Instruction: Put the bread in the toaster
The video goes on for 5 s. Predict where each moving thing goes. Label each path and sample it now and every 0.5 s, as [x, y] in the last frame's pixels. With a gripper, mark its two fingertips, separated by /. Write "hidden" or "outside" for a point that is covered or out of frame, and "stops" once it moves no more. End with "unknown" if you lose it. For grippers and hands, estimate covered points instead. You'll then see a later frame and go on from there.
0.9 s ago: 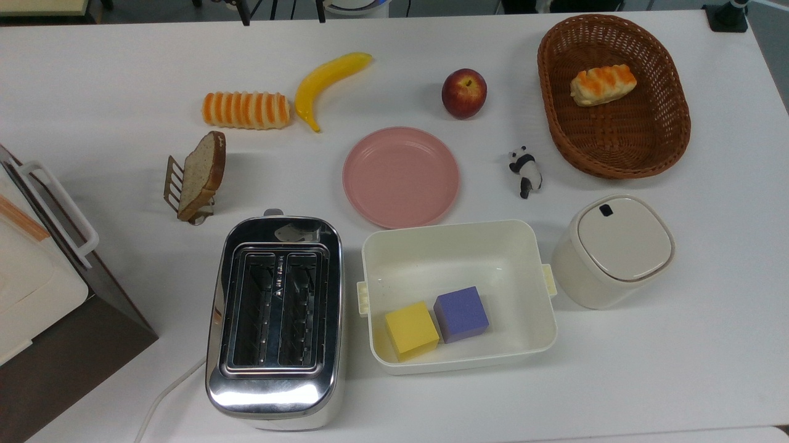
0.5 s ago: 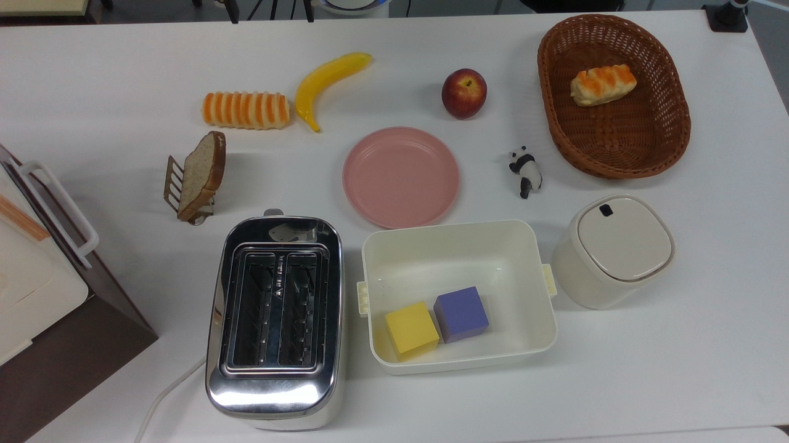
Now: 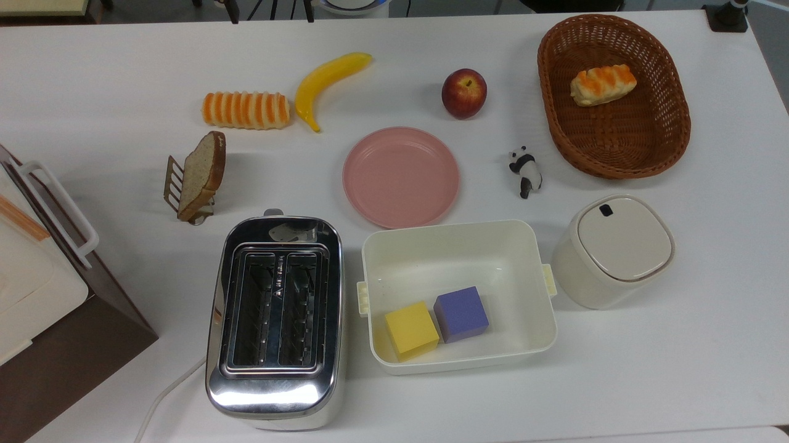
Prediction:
slice of bread: [202, 176] [202, 176] [202, 176] [202, 176] [202, 176] [202, 176] [202, 176] [202, 176] [201, 176] [188, 174] [162, 167]
gripper: [239, 18]/[308, 17] [235, 18]/[305, 17] [237, 19]/[306, 18] [240, 26]/[309, 25] [238, 28]/[306, 29] [204, 58]/[273, 62] [170, 116]/[235, 123] [185, 149]/[243, 152] [196, 154]/[226, 155] [200, 155]/[207, 155] [168, 127]/[175, 128]

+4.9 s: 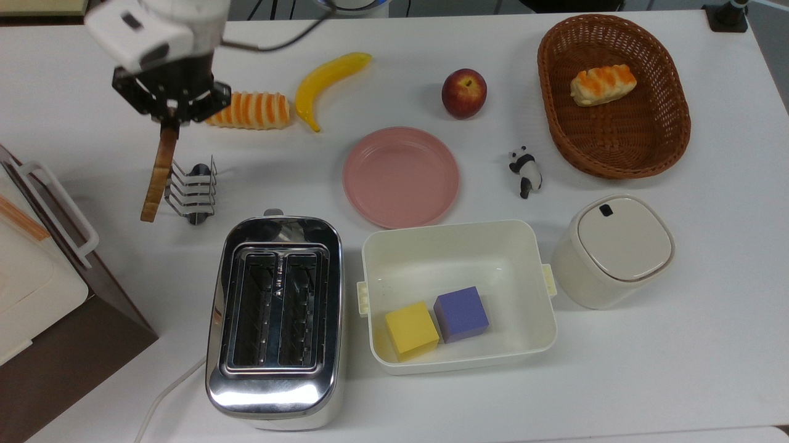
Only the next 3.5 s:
slice of bread: [160, 166] [173, 175] [225, 261] [264, 295] [254, 278] [271, 262] [256, 297] [260, 308]
gripper: [167, 133]/[174, 134] [169, 123]/[177, 125] [243, 219]/[251, 221] [288, 246]/[295, 248] [270, 231]/[277, 232] [284, 207]/[292, 208] [235, 202]/[290, 217] [218, 178]/[283, 198]

